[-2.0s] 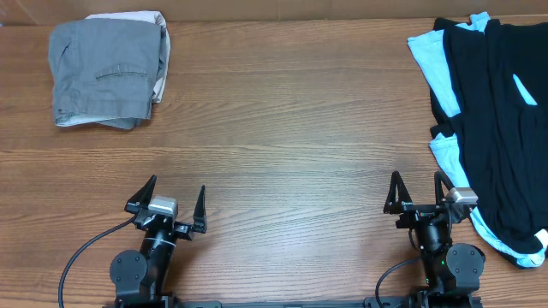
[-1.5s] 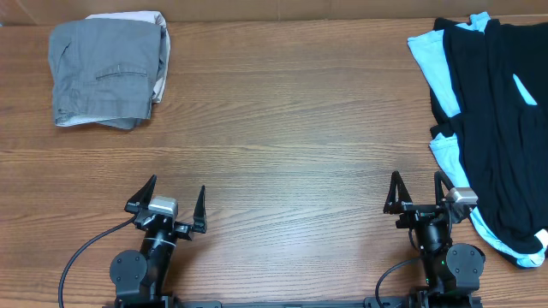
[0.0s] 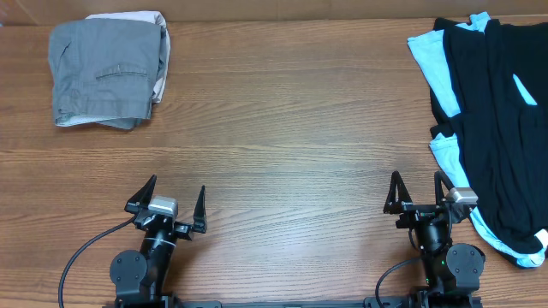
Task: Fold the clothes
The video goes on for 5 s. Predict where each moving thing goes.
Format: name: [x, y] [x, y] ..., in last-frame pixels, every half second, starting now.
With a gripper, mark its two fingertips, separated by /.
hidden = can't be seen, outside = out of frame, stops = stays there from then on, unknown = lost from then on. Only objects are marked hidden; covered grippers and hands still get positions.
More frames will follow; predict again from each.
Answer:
robot's left gripper: [155, 178]/[202, 186] [155, 178]/[202, 186] [155, 178]/[202, 186] [155, 178]/[202, 186] [149, 178]/[196, 184] [145, 174]/[193, 180] [140, 148]/[191, 157] [141, 90]/[188, 95] [164, 93]/[203, 96] [158, 93]/[196, 95] [155, 91]/[192, 93]
robot's right gripper: [395, 173]/[436, 173] [395, 173]/[436, 173] [395, 173]/[436, 173] [395, 173]/[436, 173] [395, 172]/[436, 172] [401, 168]/[444, 166] [418, 148]/[468, 147] [405, 102]/[452, 109] [459, 112]/[498, 137] [481, 138]/[515, 165] [481, 149]/[504, 167]

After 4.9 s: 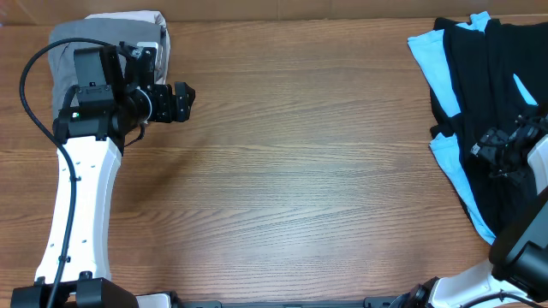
black t-shirt: [505, 135] [505, 135] [505, 129] [461, 124] [349, 135] [337, 147] [324, 158] [319, 163] [319, 163] [319, 163] [288, 153]
robot's left gripper: [155, 91]/[192, 93] [155, 91]/[192, 93] [171, 79]/[171, 79] [163, 58]/[163, 58] [128, 68]/[128, 68] [133, 77]/[133, 77] [219, 81]/[226, 83] [284, 83]/[294, 90] [282, 93]/[297, 103] [291, 100]/[291, 101] [193, 99]/[193, 99]
robot's right gripper: [478, 151]/[504, 170] [480, 162]/[493, 172] [489, 164]/[489, 164] [449, 99]/[449, 99] [278, 132]/[278, 132] [273, 136]/[309, 132] [362, 102]/[398, 111] [376, 104]/[411, 116] stops

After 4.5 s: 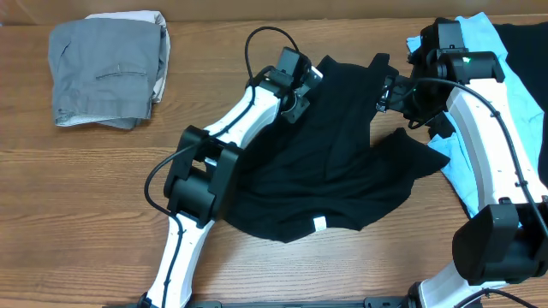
black t-shirt: [319, 163] [288, 153] [270, 147] [270, 147] [270, 147] [270, 147] [270, 147] [270, 147] [268, 146] [263, 128] [313, 95]
robot's left gripper: [291, 100]/[291, 101] [193, 99]/[193, 99] [164, 117]/[177, 118] [173, 80]/[200, 80] [180, 64]/[217, 60] [187, 141]/[221, 138] [219, 216]/[234, 214] [223, 239]/[251, 235] [232, 229]/[233, 228] [215, 185]/[215, 185] [184, 68]/[184, 68]
robot's right gripper: [377, 106]/[410, 116] [379, 104]/[412, 114] [376, 124]/[410, 135] [363, 158]/[395, 170] [361, 163]/[388, 174] [360, 159]/[385, 168] [360, 157]/[385, 167] [360, 157]/[385, 167] [362, 159]/[383, 167] [377, 161]/[377, 161] [447, 99]/[447, 99]

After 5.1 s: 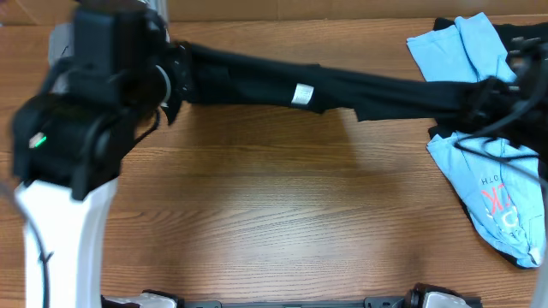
black t-shirt: [325, 88] [330, 127] [320, 146] [307, 133] [307, 127] [308, 127] [308, 127] [308, 127] [308, 127] [319, 135] [331, 140]
robot's left gripper: [175, 50]/[175, 50] [134, 58]/[134, 58] [207, 52]/[207, 52] [230, 33]/[237, 32] outside [189, 12]/[235, 11] [168, 34]/[216, 32] [132, 28]/[183, 26] [153, 38]/[199, 40] [182, 38]/[224, 44] [198, 65]/[235, 72]
robot's right gripper: [469, 91]/[469, 91] [546, 121]/[546, 121] [480, 73]/[480, 73] [413, 55]/[414, 55] [382, 1]/[417, 8] [384, 51]/[421, 65] [335, 84]/[378, 93] [323, 174]/[365, 180] [327, 202]/[361, 211] [362, 184]/[388, 214] [403, 177]/[427, 209]

